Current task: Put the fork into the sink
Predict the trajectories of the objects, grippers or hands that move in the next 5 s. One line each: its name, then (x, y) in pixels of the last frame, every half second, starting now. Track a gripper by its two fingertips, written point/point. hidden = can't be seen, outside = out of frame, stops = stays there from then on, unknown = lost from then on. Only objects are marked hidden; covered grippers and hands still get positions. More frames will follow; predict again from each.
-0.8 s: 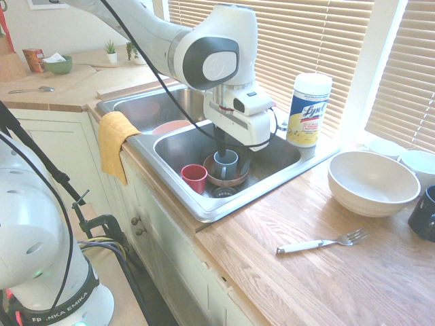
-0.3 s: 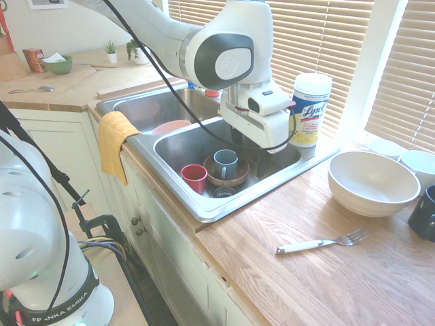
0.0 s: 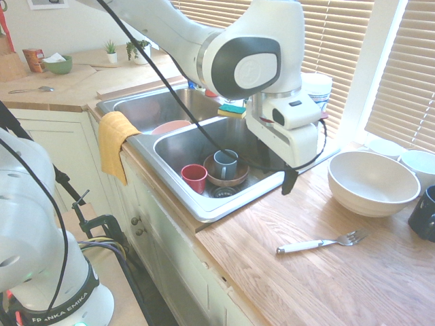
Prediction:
white-handled fork: (323, 242) (323, 242) (323, 242) (323, 242) (323, 242) (322, 241) (324, 247) (288, 183) (260, 145) (245, 158) (238, 176)
gripper: (293, 196)/(274, 175) (327, 234)/(307, 206) (321, 247)/(302, 218) (317, 252)/(299, 223) (314, 248)/(301, 227) (311, 246)/(305, 236) (309, 251)/(307, 249) (286, 160)/(285, 160) (254, 144)/(253, 144) (242, 157)/(241, 157) (236, 180)/(235, 180)

